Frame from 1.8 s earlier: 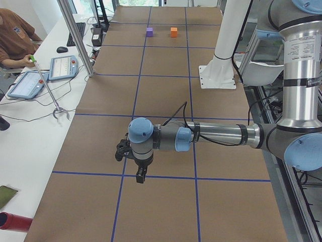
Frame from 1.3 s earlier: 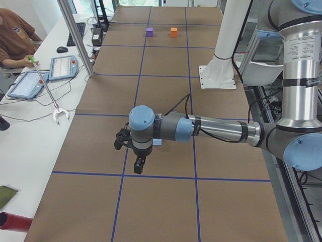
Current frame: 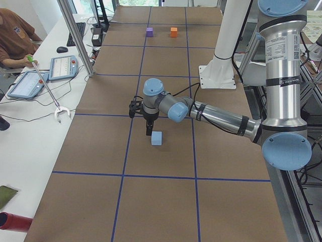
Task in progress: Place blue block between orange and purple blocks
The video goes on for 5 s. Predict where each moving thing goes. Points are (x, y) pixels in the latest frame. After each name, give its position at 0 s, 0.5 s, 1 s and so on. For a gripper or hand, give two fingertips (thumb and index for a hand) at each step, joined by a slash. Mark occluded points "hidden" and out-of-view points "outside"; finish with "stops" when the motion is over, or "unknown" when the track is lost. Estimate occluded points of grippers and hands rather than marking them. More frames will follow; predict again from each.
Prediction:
light blue block: (156, 138) (156, 138) (156, 138) (156, 135) (156, 131) (153, 99) (152, 84) (153, 79) (153, 74) stops
reacher tool with green handle: (48, 88) (50, 85) (52, 82) stops
robot's left gripper: (149, 135)/(150, 121) (151, 142)/(152, 129) (153, 143)/(154, 130) (157, 145)/(158, 133) (158, 135)/(158, 128) (153, 103)/(152, 96) (155, 72)/(155, 67) (154, 69)/(154, 64) (155, 74)/(156, 69) (154, 74)/(155, 68) (154, 69)/(155, 61)

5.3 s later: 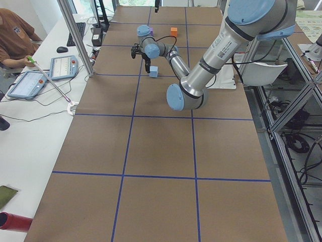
light blue block: (153, 72) (153, 72) (153, 72) (153, 72) (153, 72) (153, 72) (153, 72) (153, 71) (156, 58) (158, 45) (159, 32)
hand (person's right) on the left: (30, 57)/(35, 63) (30, 57)/(35, 63) (30, 57)/(35, 63) (30, 57)/(35, 63) (30, 57)/(35, 63) (30, 57)/(35, 63) (30, 57)/(35, 63) (30, 57)/(35, 63) (30, 57)/(34, 63) (27, 50)/(32, 54) (21, 28)/(25, 29)
robot's left gripper: (149, 73)/(150, 64) (141, 92)/(143, 82) (135, 108)/(139, 97) (132, 114)/(136, 103) (132, 116)/(137, 105) stops
robot's right gripper: (156, 13)/(157, 10) (156, 32)/(157, 26) (158, 55)/(158, 49) (156, 68)/(157, 62) (155, 72)/(155, 65) (154, 74)/(155, 66) (153, 75)/(154, 68) (153, 76)/(153, 71) (156, 69)/(157, 64) (156, 46)/(156, 42) (158, 34)/(158, 31)

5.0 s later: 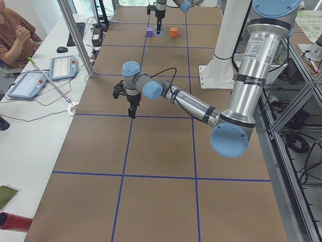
light blue block: (159, 31) (159, 25) (157, 24) (159, 27) (161, 30) (161, 31) stops
hand (person's right) on the left: (21, 27)/(25, 28) (56, 49)/(60, 45) (62, 52)/(67, 49) stops
robot's left gripper: (134, 118)/(138, 107) (134, 118)/(138, 106) (134, 117)/(138, 106) (134, 117)/(138, 106) (134, 118)/(138, 106) (134, 118)/(138, 107) (134, 119)/(138, 107) (134, 119)/(138, 107) (133, 122)/(137, 110) (126, 140)/(134, 127) (133, 167)/(140, 152)
robot's right gripper: (158, 34)/(158, 30) (158, 29)/(158, 26) (157, 27)/(157, 24) (157, 30)/(158, 27) (160, 33)/(160, 30) (162, 35)/(161, 31) (162, 36)/(162, 31) (161, 34)/(161, 29) (159, 20)/(159, 15) (162, 5)/(160, 0) (166, 3)/outside

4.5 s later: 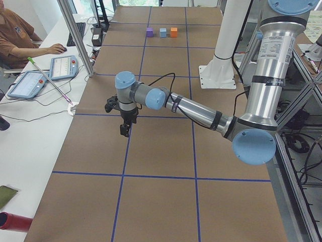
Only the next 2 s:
robot's left gripper: (127, 138)/(134, 125) (132, 166)/(140, 151) (140, 180)/(145, 163) (142, 172)/(146, 154) (144, 171)/(148, 154)
robot's right gripper: (161, 5)/(160, 1) (166, 3)/outside stops

